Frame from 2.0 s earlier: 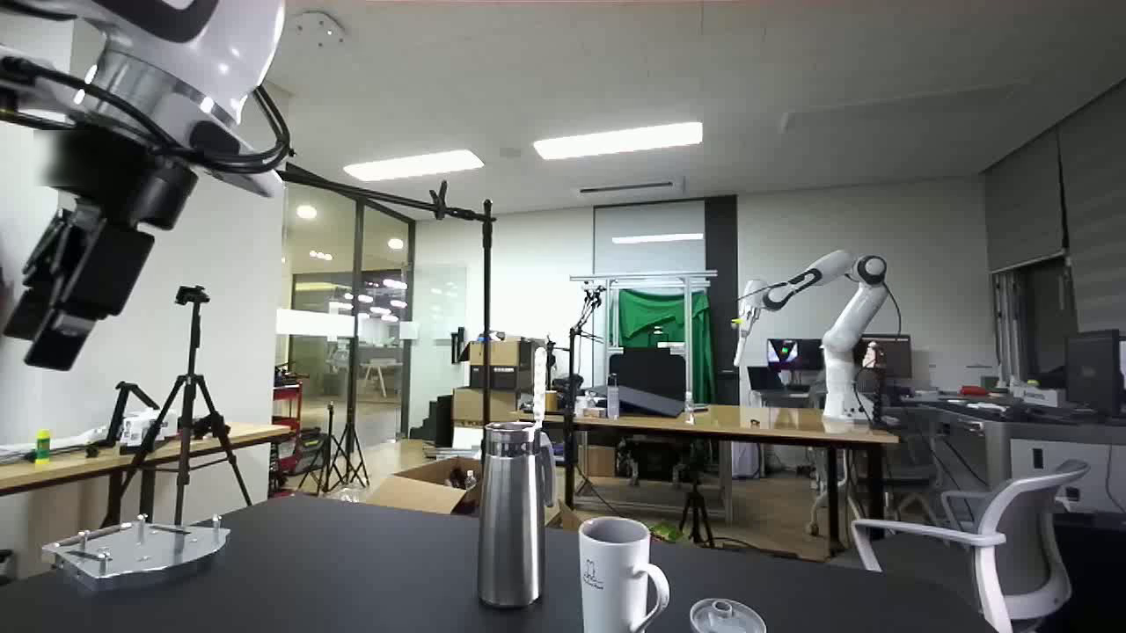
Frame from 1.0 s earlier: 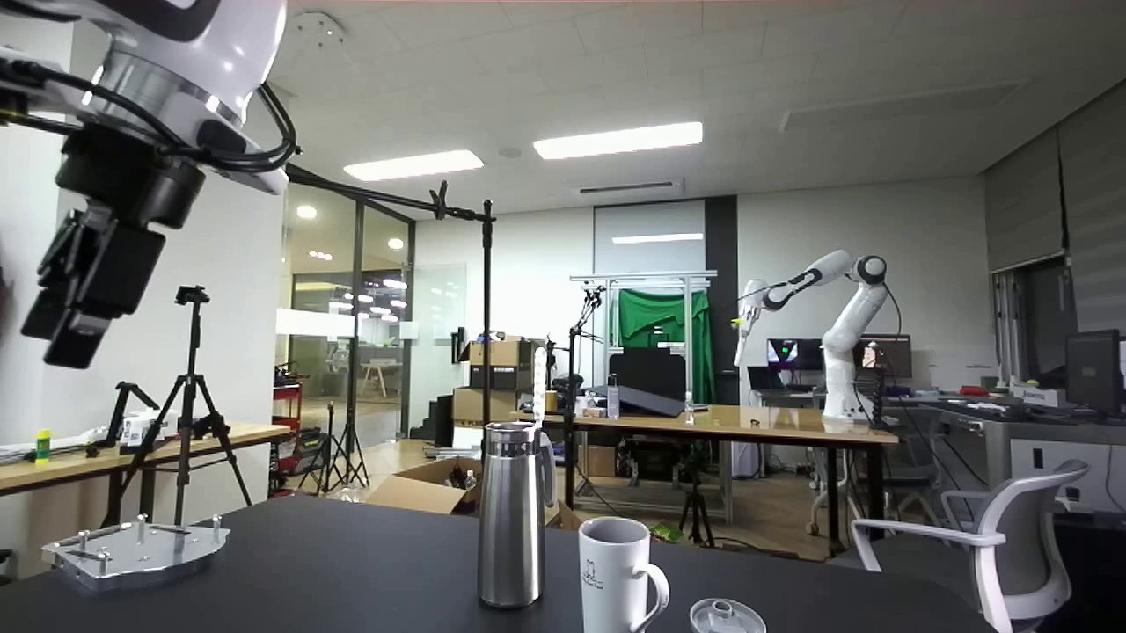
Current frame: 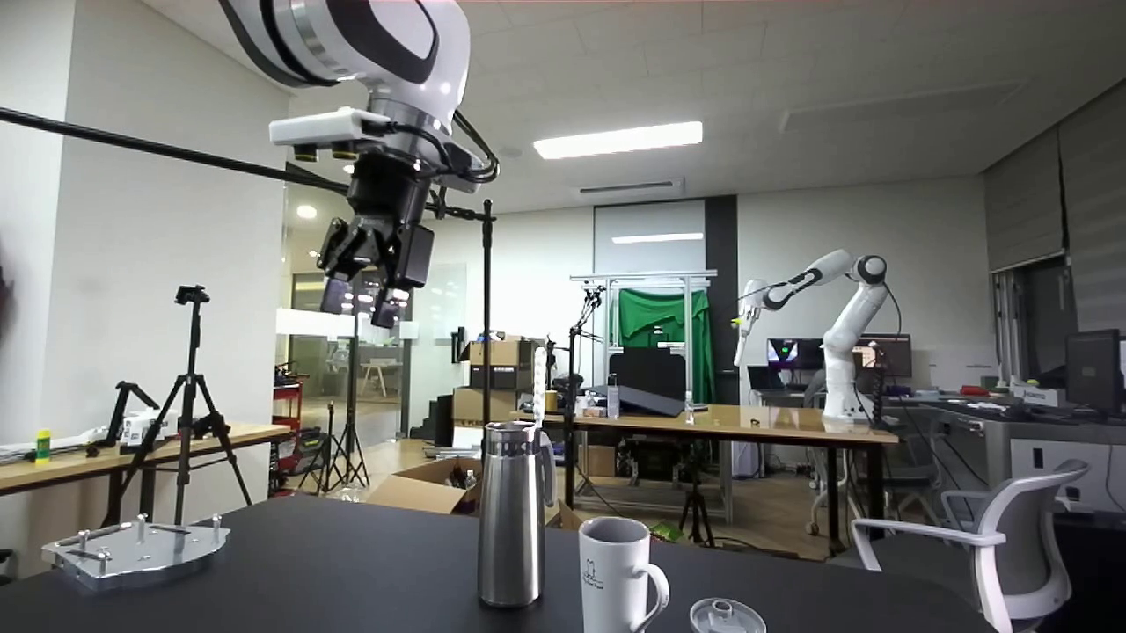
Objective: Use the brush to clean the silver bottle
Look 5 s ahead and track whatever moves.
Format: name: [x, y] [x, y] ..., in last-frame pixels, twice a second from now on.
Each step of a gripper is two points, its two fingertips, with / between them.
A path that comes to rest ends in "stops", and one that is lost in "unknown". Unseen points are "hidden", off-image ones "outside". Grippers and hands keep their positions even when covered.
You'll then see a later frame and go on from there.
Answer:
gripper: [381, 327]/[332, 314] [377, 329]/[329, 315] [454, 348]/[398, 343] [544, 362]/[491, 361] [560, 363]/[512, 363] [542, 387]/[518, 385] [530, 379]/[529, 379] [541, 381]/[518, 381] [553, 375]/[507, 374] [534, 376]/[485, 375] [539, 374]/[492, 377]

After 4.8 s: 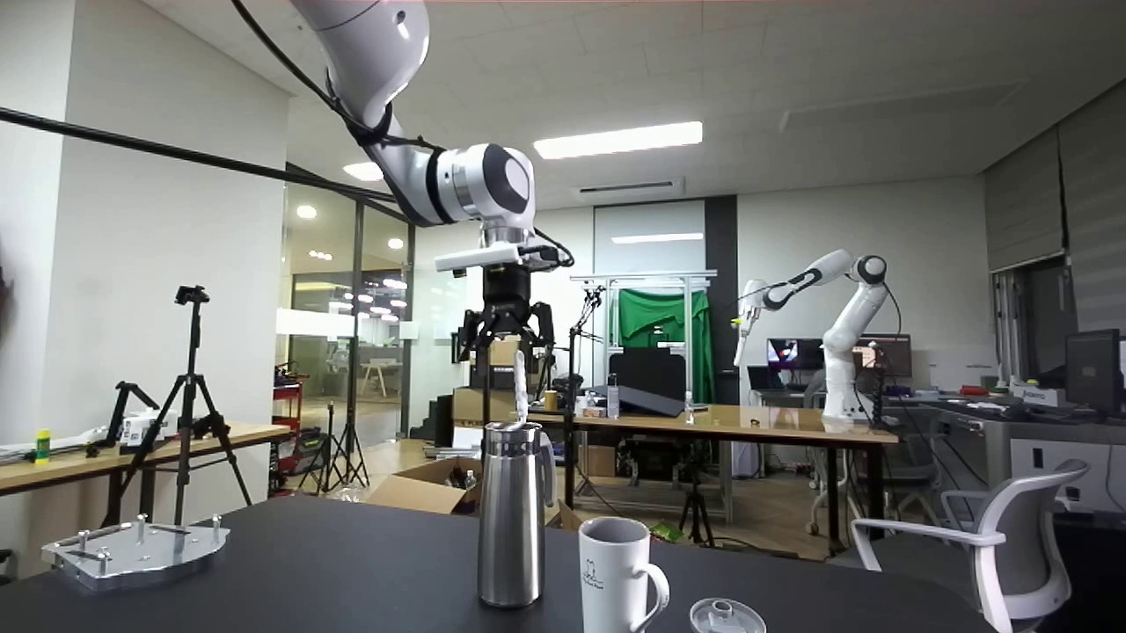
silver bottle: [512, 515] [512, 515] [512, 515] [510, 515] [503, 518] [490, 524] [478, 531] [471, 537] [464, 542] [464, 542] [453, 546]
white bottle brush: [521, 450] [521, 450] [520, 451] [511, 432] [495, 418] [485, 449] [475, 472] [469, 475] [465, 472] [467, 430] [456, 465]
gripper: [531, 375]/[483, 376] [543, 379]/[505, 382] [529, 397]/[514, 398] [513, 385]/[505, 385] [501, 312]/[493, 313] [492, 385]/[484, 385] [477, 385]/[469, 384] [473, 347]/[465, 347] [470, 409]/[462, 408] [467, 339]/[459, 339] [461, 417]/[453, 416]

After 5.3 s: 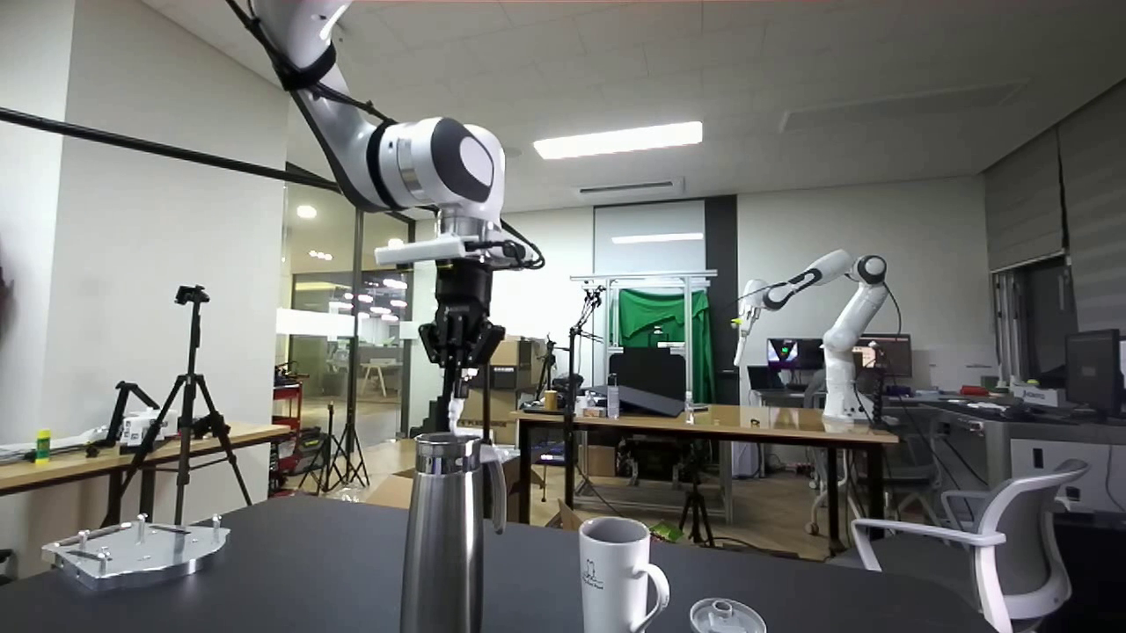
silver bottle: [447, 549] [444, 549] [440, 550] [437, 550] [436, 550] [436, 550] [435, 549] [434, 548] [425, 542] stops
white bottle brush: [450, 484] [448, 470] [445, 456] [445, 447] [448, 460] [446, 456] [443, 443] [449, 473] [429, 430] [427, 484] [440, 460]
gripper: [460, 400]/[452, 399] [462, 346]/[454, 345] [466, 411]/[458, 410] [468, 339]/[460, 339] [459, 416]/[450, 416] [472, 359]/[463, 359] [472, 373]/[464, 372] [469, 397]/[461, 396] [453, 335]/[445, 335] [441, 409]/[432, 408] [450, 336]/[426, 337]

